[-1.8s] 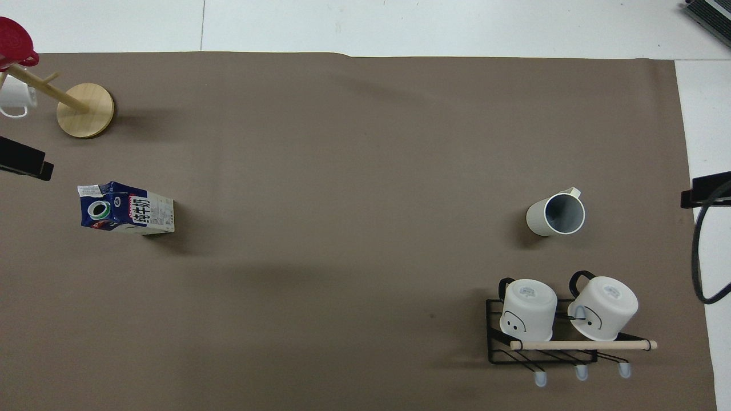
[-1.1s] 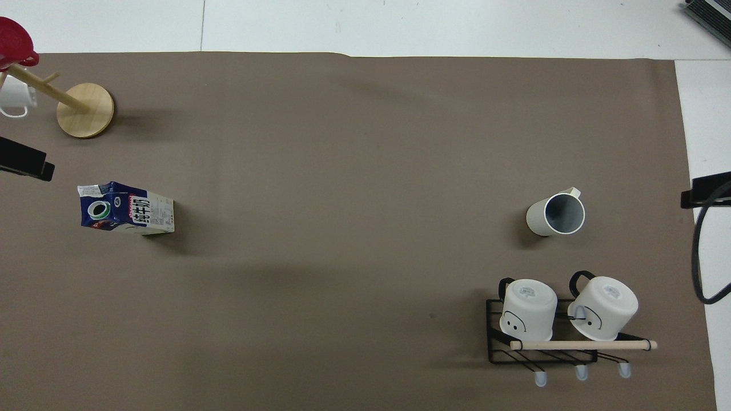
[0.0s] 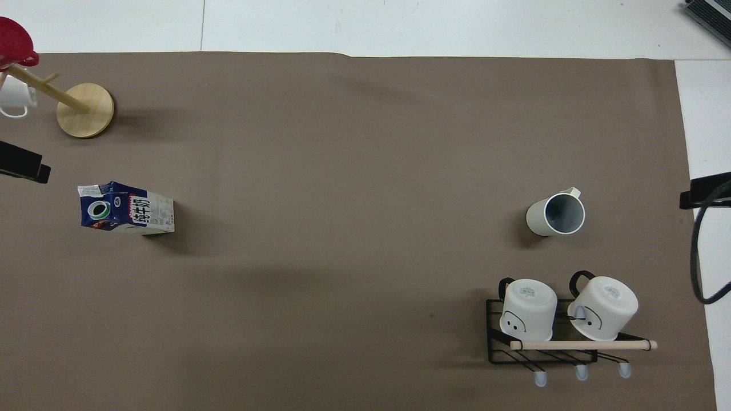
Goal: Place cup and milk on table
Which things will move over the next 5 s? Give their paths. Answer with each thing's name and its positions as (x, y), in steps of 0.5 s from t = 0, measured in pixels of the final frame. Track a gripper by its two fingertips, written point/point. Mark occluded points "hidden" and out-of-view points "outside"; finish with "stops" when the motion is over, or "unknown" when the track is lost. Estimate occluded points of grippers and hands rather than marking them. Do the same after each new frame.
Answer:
robot's right gripper: outside/(687, 200) outside/(687, 200) outside/(684, 202) (711, 209)/(648, 200) (672, 208)/(614, 202) (631, 207)/(579, 204) (599, 209)/(552, 206) (577, 215)/(533, 213) (567, 218)/(525, 218) stops

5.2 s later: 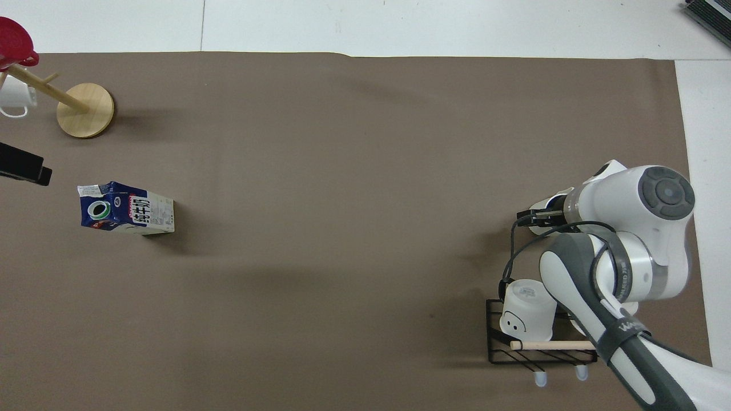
robot's left gripper: (39, 175)/outside (38, 182)/outside (39, 189)/outside (41, 187)/outside (81, 201)/(20, 195) (108, 202)/(53, 197) (123, 205)/(72, 201) (134, 206)/(86, 203) (129, 206)/(81, 203) (120, 206)/(83, 203) (112, 203)/(91, 202)
robot's right gripper: (564, 219)/(524, 221) (553, 220)/(526, 221) (539, 221)/(537, 221) (543, 213)/(541, 213) (538, 206)/(536, 206) (478, 205)/(476, 205) (408, 214)/(406, 214) (378, 221)/(376, 221) (357, 225)/(355, 225) (358, 231)/(356, 231) (361, 235)/(354, 235)

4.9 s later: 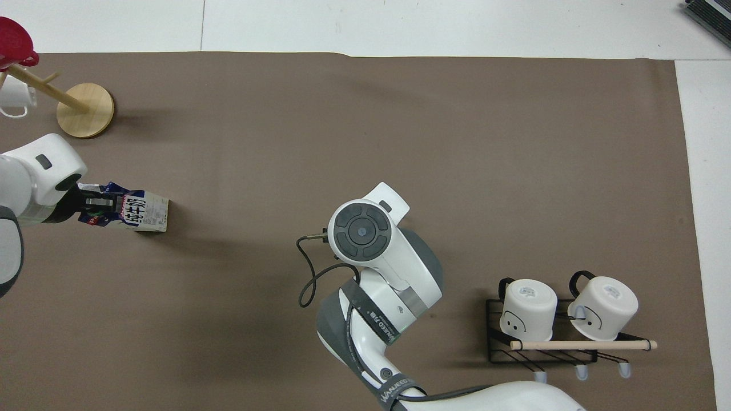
blue and white milk carton: (122, 208) (113, 199) (180, 202) (263, 219) (298, 223) stops
robot's left gripper: (113, 204)/(92, 203) (98, 193)/(75, 192) (176, 194)/(152, 196) (269, 215)/(246, 218) (297, 217)/(276, 220) (297, 218)/(277, 220) (297, 217)/(277, 219) (298, 216)/(275, 218) (286, 208)/(231, 210) (191, 201)/(128, 199) (122, 205)/(55, 201)
robot's right gripper: (360, 234)/(355, 235) (372, 231)/(336, 233) (399, 226)/(350, 225) (470, 216)/(416, 214) (552, 205)/(494, 201) (614, 204)/(554, 193) (666, 198)/(604, 188) outside/(668, 190) outside/(671, 205) outside/(667, 211) outside/(668, 212)

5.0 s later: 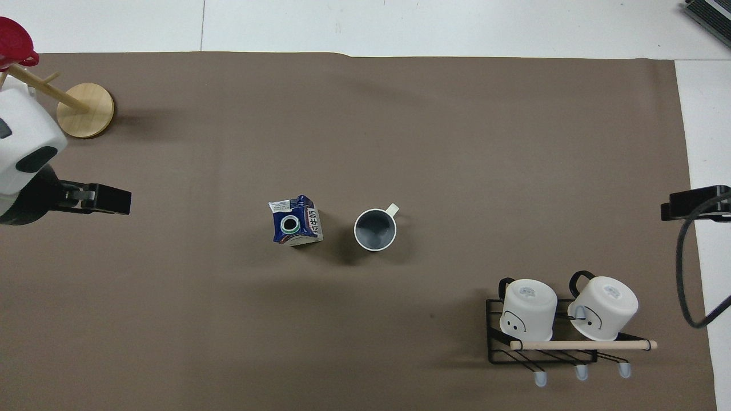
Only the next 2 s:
robot's left gripper: (120, 205)/(53, 201) (107, 219)/(38, 215) (100, 221)/(30, 218) (100, 221)/(30, 218) (85, 219)/(15, 218)
robot's right gripper: outside/(668, 212) outside/(668, 211) outside/(684, 211) stops

